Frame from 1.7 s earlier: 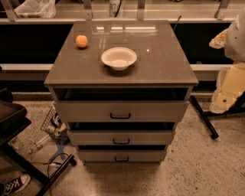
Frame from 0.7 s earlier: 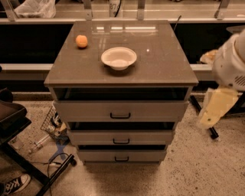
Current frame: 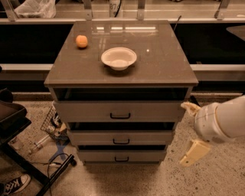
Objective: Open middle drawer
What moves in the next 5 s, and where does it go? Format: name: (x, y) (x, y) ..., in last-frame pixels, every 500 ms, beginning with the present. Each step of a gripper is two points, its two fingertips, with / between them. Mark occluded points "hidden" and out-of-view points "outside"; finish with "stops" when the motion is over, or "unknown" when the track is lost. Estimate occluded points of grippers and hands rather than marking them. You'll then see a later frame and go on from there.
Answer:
robot gripper with yellow fingers: (181, 105)/(183, 164) (172, 105)/(163, 155) (168, 105)/(154, 150) (166, 105)/(150, 149) (157, 117)/(144, 159) (147, 129)/(136, 169) (141, 130)/(133, 168) (140, 126)/(134, 162) (143, 125)/(137, 161) (143, 127)/(137, 154) (142, 129)/(138, 147)

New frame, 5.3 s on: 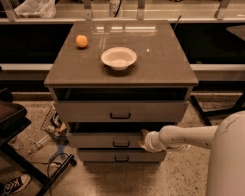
gray drawer with black handle: (121, 136) (121, 137) (121, 138) (121, 141) (121, 142) (121, 142) (121, 143) (121, 144) (121, 145) (121, 146) (121, 148)
robot gripper with yellow fingers: (142, 131)/(139, 142) (140, 133)/(138, 143) (140, 136)/(138, 144) (140, 140)/(139, 149) (140, 142)/(139, 151) (141, 143)/(140, 152) (141, 145)/(140, 154) (141, 148)/(141, 157) (141, 150)/(141, 159) (141, 152)/(141, 160) (141, 157)/(142, 165)

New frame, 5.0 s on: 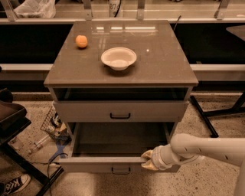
robot gripper with yellow fingers: (141, 157)/(142, 165) (141, 158)/(142, 166) (141, 159)/(142, 169) (141, 161)/(142, 172) (141, 163)/(142, 175) (143, 156)/(143, 177) (144, 150)/(144, 179) (147, 141)/(146, 154) (151, 128)/(150, 132) (156, 135)/(155, 140) (158, 150)/(158, 154)

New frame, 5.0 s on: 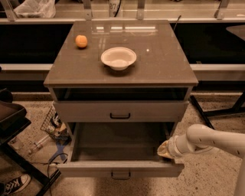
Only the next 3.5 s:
gray drawer with black handle: (121, 151) (121, 151) (121, 153) (121, 156) (121, 157) (121, 159) (121, 162) (121, 162)
robot gripper with yellow fingers: (158, 150)/(158, 154) (156, 152)/(156, 155) (152, 157)/(152, 161) (151, 162)/(151, 166) (152, 167)/(152, 172) (152, 173)/(152, 178) (152, 180)/(153, 185) (152, 167)/(152, 186)

